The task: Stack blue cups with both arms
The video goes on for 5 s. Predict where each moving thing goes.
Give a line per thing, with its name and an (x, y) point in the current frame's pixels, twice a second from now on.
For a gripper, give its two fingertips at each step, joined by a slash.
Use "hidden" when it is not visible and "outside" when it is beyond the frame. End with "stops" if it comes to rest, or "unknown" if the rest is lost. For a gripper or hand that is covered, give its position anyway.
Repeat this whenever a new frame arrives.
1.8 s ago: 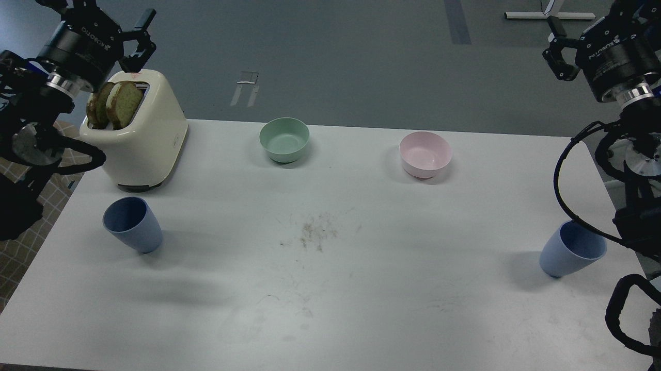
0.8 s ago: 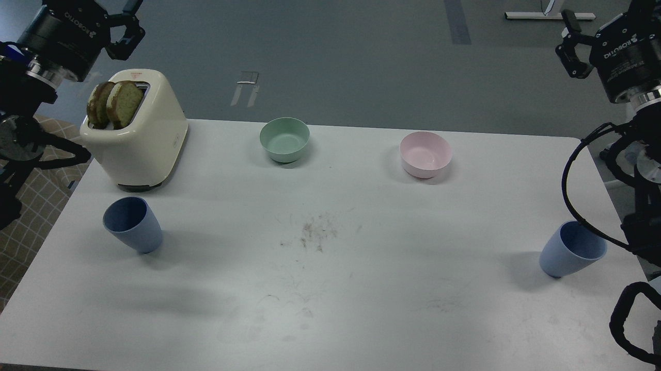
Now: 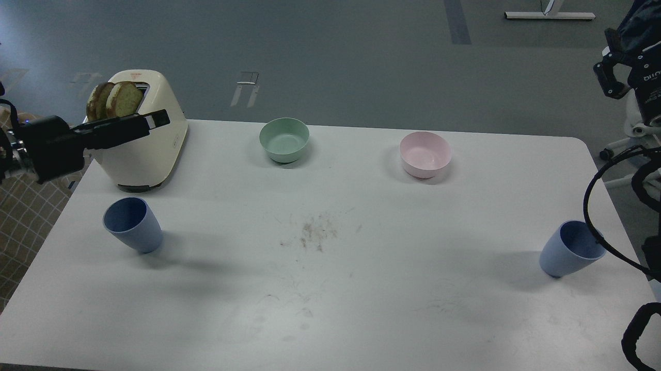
blue cup: (133, 225) (133, 225) (133, 225) (133, 225) (133, 225) (147, 205) (179, 173) (286, 189) (321, 204) (331, 204) (336, 207)
robot's left gripper: (165, 113)/(141, 117) (144, 174)/(118, 160) (112, 195)/(87, 184) (115, 198)/(97, 192) (120, 209)/(108, 204) (117, 208)/(117, 208) (160, 152)/(160, 152) (293, 163)/(293, 163) (314, 182)/(314, 182) (329, 181)/(329, 181) (334, 188)/(334, 188)
robot's right gripper: outside/(614, 27) outside/(628, 28) outside/(635, 37) outside/(635, 37) outside/(632, 39) outside/(631, 40) outside/(638, 44) outside/(654, 49) outside/(658, 52) stops

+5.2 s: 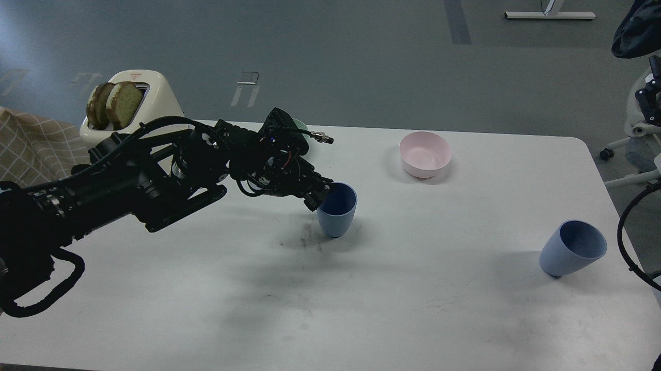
blue cup: (572, 248) (572, 248) (572, 248) (572, 248) (572, 248) (572, 248) (572, 248) (572, 248) (572, 247) (571, 234) (558, 160)
robot's left gripper: (334, 187)/(334, 187) (349, 200)/(332, 174) (349, 102)/(322, 91) outside outside/(87, 1) outside/(95, 15) outside/(118, 20) outside/(115, 18) outside/(115, 17) outside/(118, 17) outside/(113, 14)
robot's right gripper: outside/(659, 55) outside/(658, 55) outside outside outside (579, 155)/(618, 163) (574, 190)/(606, 198) (587, 221)/(623, 226) (589, 237)/(604, 239) (596, 243)/(596, 243) (597, 145)/(597, 145)

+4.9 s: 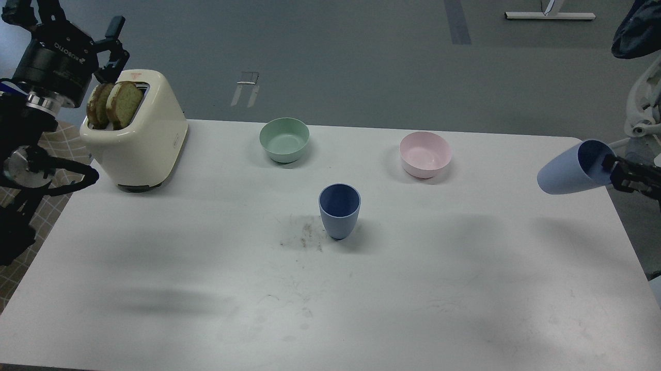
blue cup: (576, 168) (425, 115) (337, 131) (339, 146) (341, 162) (343, 177) (343, 187) (340, 197) stops
robot's left gripper: outside/(114, 15) outside/(100, 10) outside/(91, 5) outside/(95, 4) outside/(94, 4) outside/(95, 6) outside/(95, 5) outside/(93, 4) outside/(93, 3) outside outside
robot's right gripper: (606, 155)/(606, 155) (440, 100)/(440, 100) (351, 109)/(351, 109) (343, 119)/(343, 119) (351, 144)/(351, 144) (356, 157)/(356, 157) (359, 165)/(359, 165) (351, 172)/(363, 162) (343, 116)/(381, 93) outside outside

